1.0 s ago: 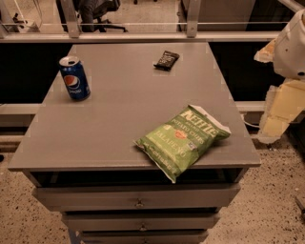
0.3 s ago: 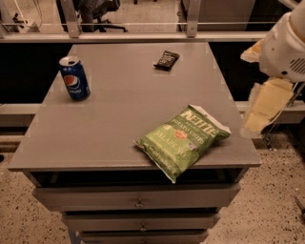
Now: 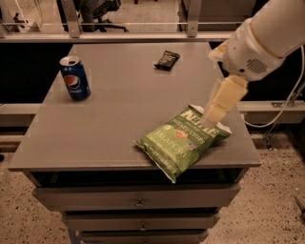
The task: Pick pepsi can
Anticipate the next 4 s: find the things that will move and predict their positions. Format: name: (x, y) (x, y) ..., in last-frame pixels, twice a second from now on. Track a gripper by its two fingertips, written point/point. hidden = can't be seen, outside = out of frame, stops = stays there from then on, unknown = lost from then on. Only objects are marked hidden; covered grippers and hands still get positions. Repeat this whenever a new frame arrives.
robot gripper: (208, 123)/(210, 56) (152, 110)/(165, 49) (132, 106)/(149, 46) (112, 106)/(132, 52) (87, 104)/(111, 55) (65, 101)/(91, 57) (54, 100)/(80, 59) (54, 92)/(73, 63) (55, 85)/(66, 66)

